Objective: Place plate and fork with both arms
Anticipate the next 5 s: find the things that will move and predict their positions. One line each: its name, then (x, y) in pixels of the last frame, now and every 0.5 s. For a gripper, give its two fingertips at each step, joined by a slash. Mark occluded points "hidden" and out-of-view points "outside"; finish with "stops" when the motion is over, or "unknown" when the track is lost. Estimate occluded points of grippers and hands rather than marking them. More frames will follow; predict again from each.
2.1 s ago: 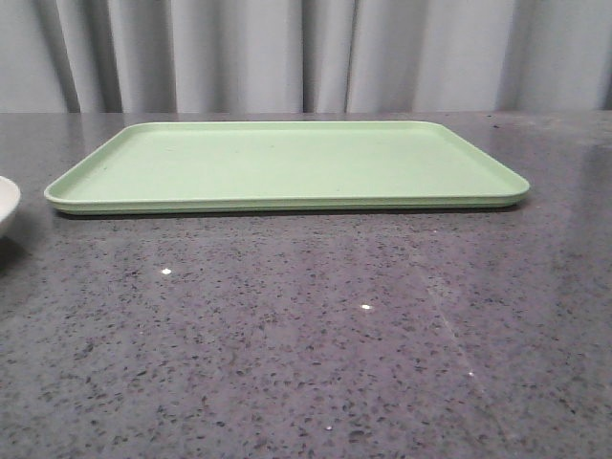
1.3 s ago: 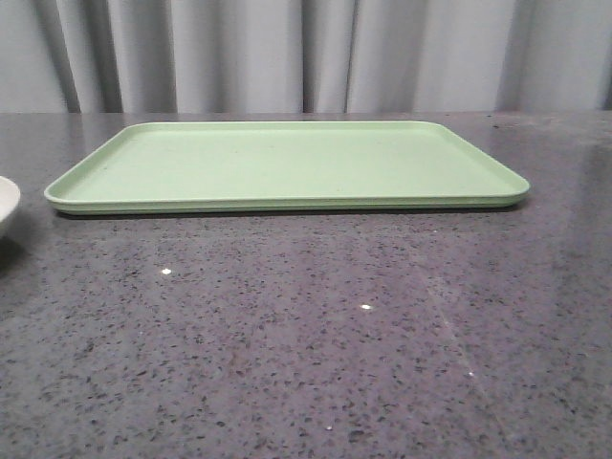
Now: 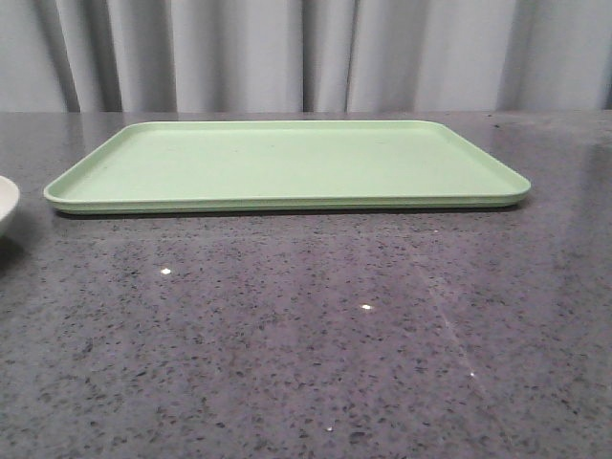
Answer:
pale pink plate: (8, 203) (8, 203) (8, 203) (8, 203) (8, 203) (6, 200) (3, 196) (5, 197) (37, 158) (77, 109) (117, 59)
robot's left gripper: outside outside outside outside outside outside outside outside outside outside outside/(0, 40)

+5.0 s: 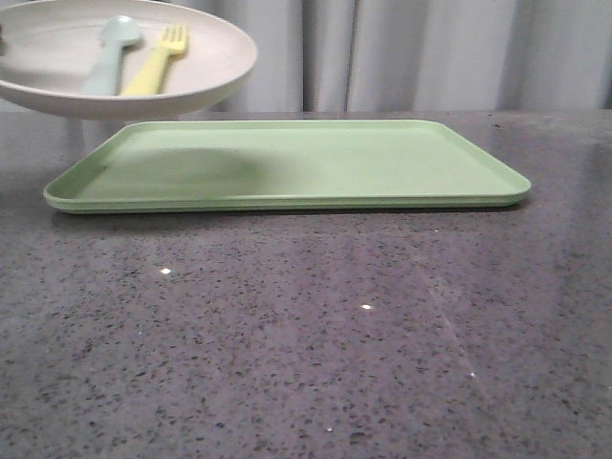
pale pink plate: (117, 59) (272, 105) (283, 144) (283, 154) stops
yellow plastic fork: (156, 63) (304, 105) (313, 145) (312, 153) (313, 155) (313, 155) (313, 155) (313, 155) (313, 155) (317, 155) (326, 155)
light blue plastic spoon: (111, 57) (266, 103) (277, 143) (275, 151) stops
robot's left gripper: outside/(0, 40) (173, 102)/(175, 100) (188, 140)/(191, 139) (171, 143)/(194, 131) (122, 66)/(149, 55) outside outside stops
robot's right gripper: outside outside outside outside outside outside outside (322, 67)/(370, 72) (303, 130)/(348, 133) (307, 155)/(342, 157) (319, 155)/(327, 156)

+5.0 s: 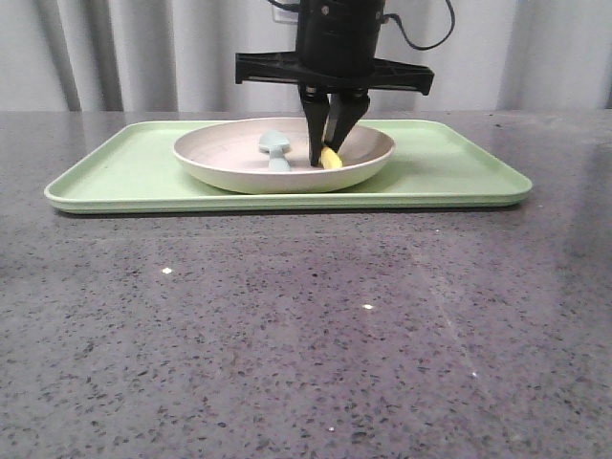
yellow plastic fork: (326, 155) (380, 71) (436, 73) (424, 126) (417, 158) stops
robot's right gripper: (319, 155)/(327, 156) (369, 73)/(377, 74) (426, 74)/(434, 74) (420, 120)/(429, 120) (411, 119)/(438, 118) (450, 67)/(482, 66) (553, 36)/(592, 39) outside outside stops

